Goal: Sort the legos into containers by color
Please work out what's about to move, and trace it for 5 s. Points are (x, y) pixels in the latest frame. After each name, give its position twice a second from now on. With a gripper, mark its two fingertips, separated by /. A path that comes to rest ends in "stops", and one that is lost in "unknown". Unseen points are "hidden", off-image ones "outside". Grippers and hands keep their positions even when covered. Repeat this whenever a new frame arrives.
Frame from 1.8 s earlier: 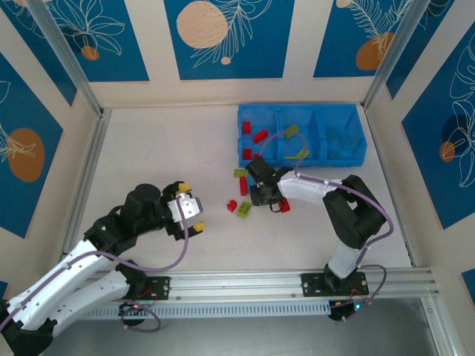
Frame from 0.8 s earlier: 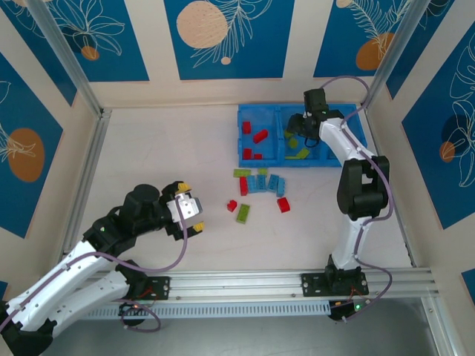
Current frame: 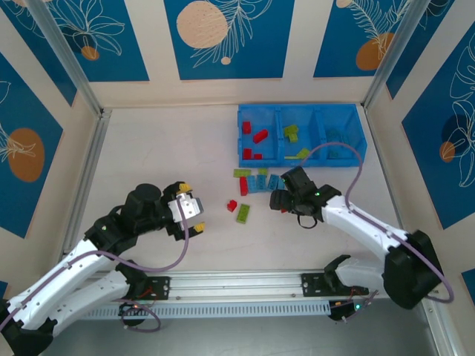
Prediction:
square red brick: (284, 205) hidden hidden (262, 148) stops
blue brick: (273, 182) (273, 182) hidden (273, 182) (273, 182) (273, 182) (275, 181) (278, 178) (282, 174) stops
robot's left gripper: (191, 191)/(202, 221) (191, 191)/(202, 221) (191, 191)/(202, 221) (188, 189)/(200, 219) (191, 190)/(203, 220) (211, 180)/(230, 191) (230, 195)/(247, 207) (229, 195)/(246, 208) (227, 193)/(246, 209) (226, 197)/(245, 212) (225, 202)/(245, 213)
robot's right gripper: (277, 201)/(299, 203) (277, 205)/(285, 205) (256, 176)/(263, 175) (249, 133)/(262, 132) (271, 166)/(288, 167) (294, 196)/(315, 201) (276, 194)/(294, 197) (280, 189)/(288, 190) (298, 178)/(302, 180) (342, 134)/(346, 138) (329, 138)/(341, 148)

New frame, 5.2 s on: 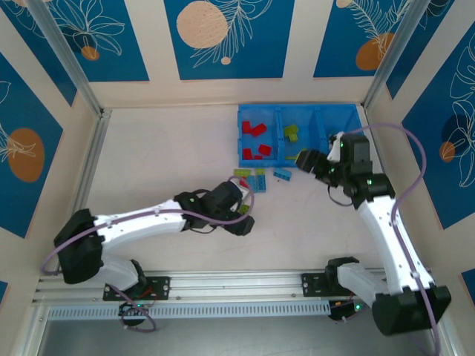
long green brick: (243, 214) hidden hidden hidden hidden hidden (300, 142) stops
robot's left gripper: (231, 214)/(249, 224) (235, 214)/(250, 220) (240, 220)/(246, 222) (290, 171)/(297, 174) (296, 138)/(303, 144) (285, 138)/(298, 146) (221, 168)/(235, 187) (202, 195)/(215, 227) stops
robot's right gripper: (301, 159)/(316, 167) (295, 191)/(312, 197) (295, 192)/(313, 199) (309, 183)/(325, 192) (314, 187)/(329, 196) (314, 190)/(330, 201) (283, 187)/(304, 196) (270, 177)/(294, 184) (273, 173)/(293, 179) (280, 180)/(295, 185) (334, 135)/(344, 148)

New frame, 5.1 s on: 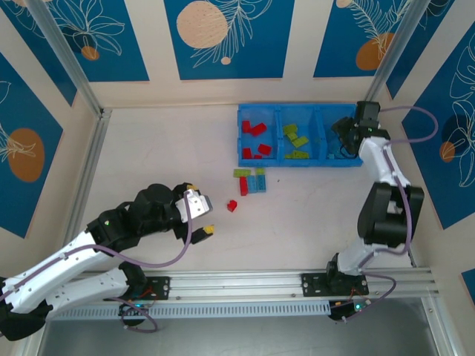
blue brick: (261, 183) (261, 183) (261, 183) (261, 183) (259, 183) (264, 182) (275, 182) hidden hidden (346, 151) (346, 151)
robot's left gripper: (199, 194)/(212, 224) (199, 194)/(212, 225) (200, 194)/(212, 224) (201, 194)/(213, 224) (201, 194)/(213, 224) (201, 194)/(213, 224) (201, 194)/(213, 223) (200, 194)/(213, 223) (198, 190)/(216, 215) (213, 201)/(232, 209) (231, 205)/(239, 209)
robot's right gripper: (338, 129)/(347, 142) (332, 131)/(346, 150) (255, 182)/(276, 184) (260, 183)/(274, 183) (257, 182)/(266, 183) (261, 188)/(265, 188) (304, 159)/(307, 161) (343, 124)/(355, 136) (327, 134)/(339, 145) (266, 199)/(281, 202) (274, 208)/(289, 211)

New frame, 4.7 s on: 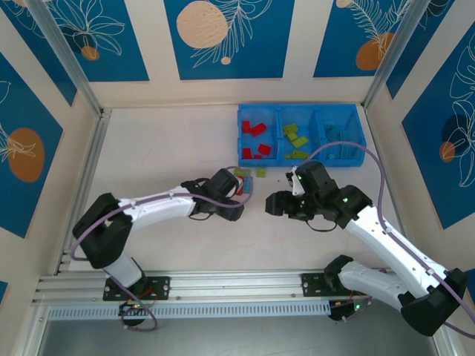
blue brick: (248, 185) (248, 185) (248, 185) (248, 185) (248, 185) (248, 185) (248, 185) hidden hidden (258, 200) (263, 204)
robot's left gripper: (221, 202)/(237, 210) (234, 205)/(239, 208) (227, 191)/(246, 199) (230, 199)/(242, 203) (233, 200)/(241, 202) (256, 142)/(264, 144) (251, 126)/(266, 132) (195, 157)/(212, 174) (193, 185)/(207, 211) (193, 186)/(207, 214) (195, 187)/(208, 217)
robot's right gripper: (268, 207)/(283, 209) (276, 210)/(292, 212) (278, 208)/(294, 211) (279, 209)/(294, 212) (279, 209)/(295, 213) (284, 206)/(299, 210) (288, 207)/(304, 212) (250, 193)/(265, 196) (248, 186)/(259, 188) (258, 201)/(265, 202) (255, 199)/(272, 203)

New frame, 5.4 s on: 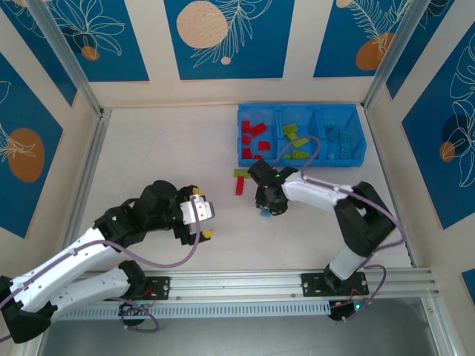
blue brick: (267, 208) hidden hidden hidden (335, 133) stops
long red brick: (240, 185) (240, 185) hidden hidden hidden hidden (240, 185) (261, 116) (258, 124) (252, 138) (252, 138)
robot's left gripper: (202, 197)/(210, 229) (204, 199)/(210, 231) (204, 198)/(211, 229) (204, 183)/(222, 206) (221, 180)/(243, 187) (234, 185)/(245, 187) (239, 187)/(244, 188) (254, 126)/(260, 127) (253, 122)/(264, 124) (218, 145)/(230, 151) (186, 180)/(203, 206)
robot's right gripper: (264, 204)/(271, 206) (339, 141)/(344, 146) (343, 123)/(354, 134) (312, 154)/(325, 164) (276, 202)/(291, 205) (276, 204)/(293, 207) (278, 201)/(296, 204) (282, 197)/(300, 201) (286, 198)/(303, 202) (266, 191)/(286, 193) (256, 176)/(272, 178)

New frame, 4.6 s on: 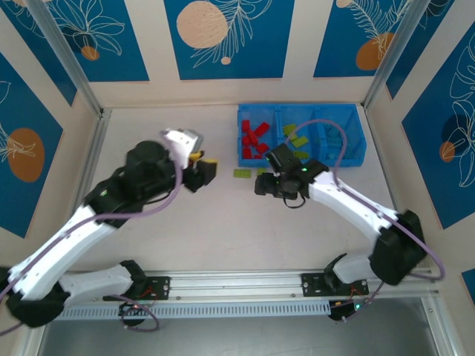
small green brick: (261, 172) hidden hidden hidden hidden hidden (292, 151) stops
robot's left gripper: (205, 153)/(217, 161) (188, 183)/(204, 211) (192, 187)/(206, 217) (192, 187)/(205, 216) (189, 186)/(203, 215) (188, 187)/(202, 217) (191, 190)/(203, 220) stops
robot's right gripper: (262, 188)/(281, 190) (257, 174)/(273, 176) (259, 175)/(267, 176) (275, 175)/(282, 177) (291, 132)/(304, 138) (270, 149)/(286, 153) (231, 177)/(256, 178) (234, 175)/(256, 176) (237, 176)/(252, 177) (258, 173)/(273, 176) (292, 120)/(307, 128)

